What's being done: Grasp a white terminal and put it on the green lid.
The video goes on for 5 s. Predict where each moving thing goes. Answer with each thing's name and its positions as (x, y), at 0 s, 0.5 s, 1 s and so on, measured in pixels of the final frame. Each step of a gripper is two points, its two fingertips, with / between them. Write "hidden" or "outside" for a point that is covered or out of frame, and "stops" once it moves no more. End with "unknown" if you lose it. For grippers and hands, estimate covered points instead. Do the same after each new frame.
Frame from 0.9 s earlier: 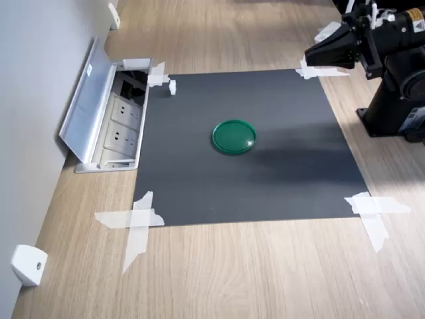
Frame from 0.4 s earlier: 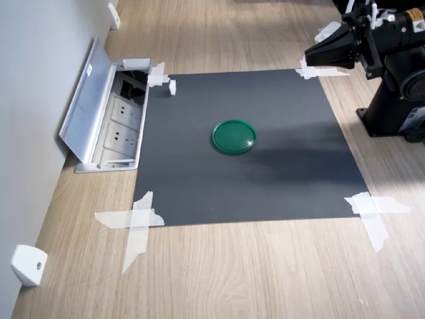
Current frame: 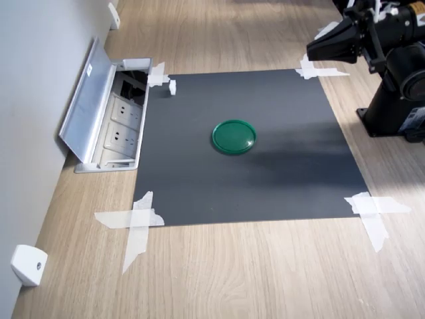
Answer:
black robot gripper: (308, 57)/(307, 49) (280, 39)/(276, 30) (251, 35)/(244, 22) (221, 36)/(212, 19) (189, 20)/(181, 4) (177, 46)/(170, 29) (175, 66)/(170, 51) (174, 81)/(170, 68) (173, 97)/(171, 86) (172, 90)/(168, 80) (178, 81)/(170, 71)

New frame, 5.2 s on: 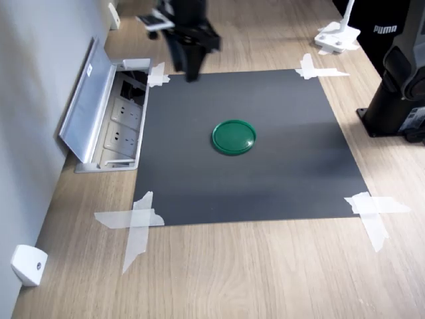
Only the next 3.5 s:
white terminal block: hidden (232, 100) (236, 120) (235, 122) stops
black robot gripper: (191, 80)/(180, 70) (237, 112)/(224, 103) (240, 130)/(228, 121) (242, 96)/(230, 84) (244, 62)/(233, 48) (245, 42)/(234, 26) outside (323, 31)/(322, 21)

